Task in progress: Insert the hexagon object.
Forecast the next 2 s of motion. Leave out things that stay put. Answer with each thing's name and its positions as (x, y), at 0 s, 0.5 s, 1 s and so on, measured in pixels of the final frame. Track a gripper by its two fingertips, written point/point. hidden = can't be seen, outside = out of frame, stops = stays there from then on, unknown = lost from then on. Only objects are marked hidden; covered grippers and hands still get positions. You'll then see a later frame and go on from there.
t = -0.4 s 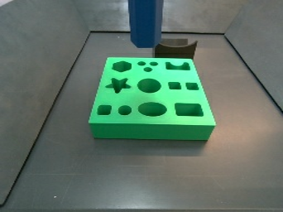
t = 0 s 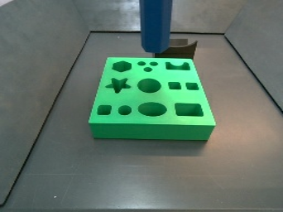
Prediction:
blue hexagonal peg: (156, 15) (147, 27) (127, 32) (112, 37) (119, 39)
robot gripper: outside (134, 9)/(160, 9) (113, 14)/(137, 17) (97, 19)/(121, 23) (107, 20)/(130, 25)

